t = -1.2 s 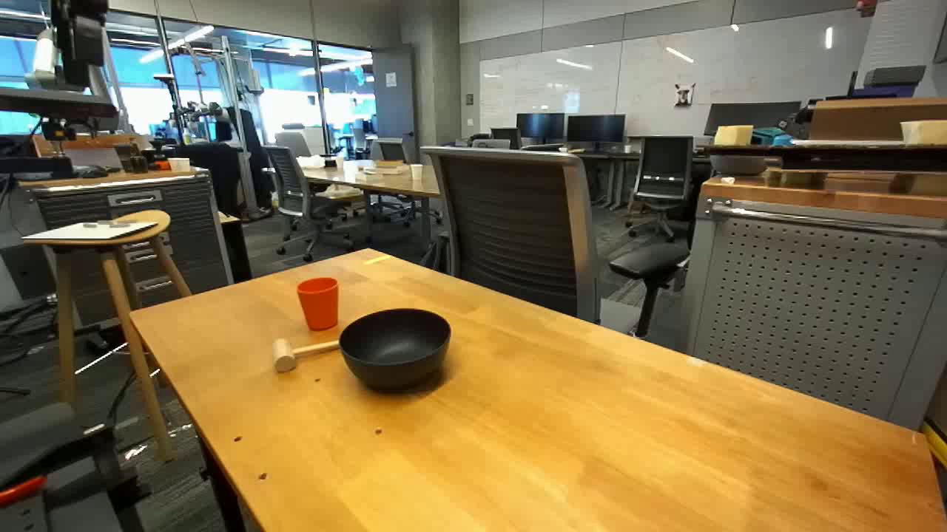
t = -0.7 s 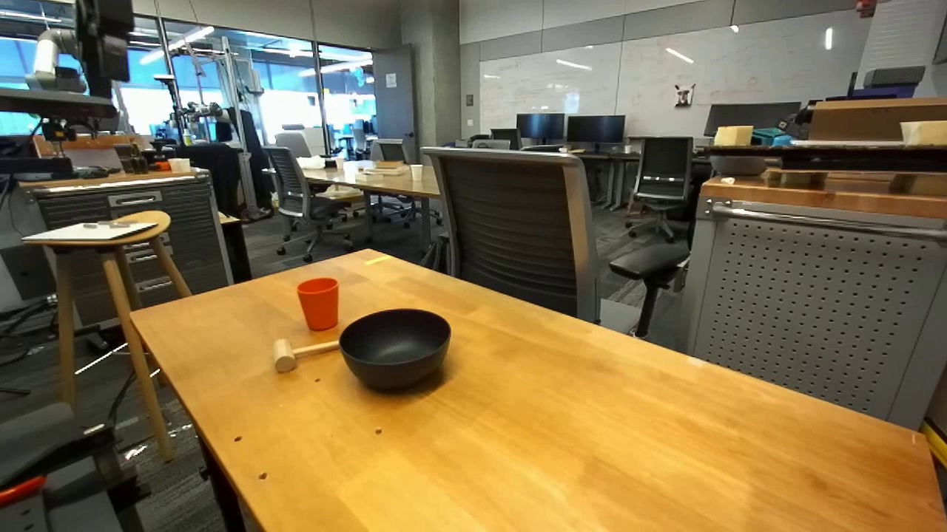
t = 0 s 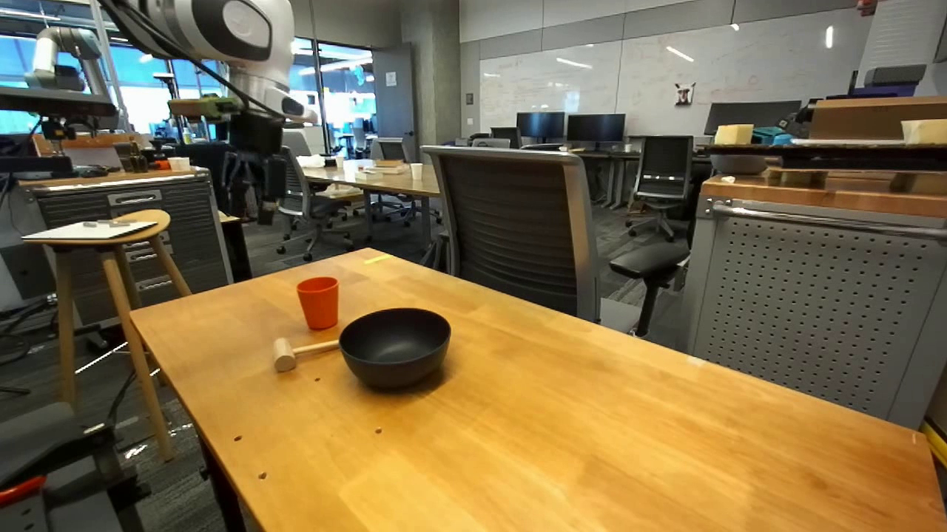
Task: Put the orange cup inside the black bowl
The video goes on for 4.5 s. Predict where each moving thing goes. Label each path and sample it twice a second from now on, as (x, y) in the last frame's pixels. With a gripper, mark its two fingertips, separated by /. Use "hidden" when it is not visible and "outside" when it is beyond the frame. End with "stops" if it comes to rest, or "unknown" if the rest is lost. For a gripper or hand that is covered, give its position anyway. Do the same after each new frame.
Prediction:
orange cup: (318, 303) (318, 303) (318, 303) (318, 303) (326, 299) (336, 302) (347, 305) (359, 311) (386, 333) (382, 327)
gripper: (264, 224)/(238, 217) (300, 263)/(274, 253) (310, 282)/(284, 271) (312, 299)/(297, 292) (316, 294)/(314, 294) (342, 240)/(340, 240) (337, 242)/(337, 242) (358, 304)/(358, 304) (387, 328)/(386, 327) (365, 281)/(357, 272)

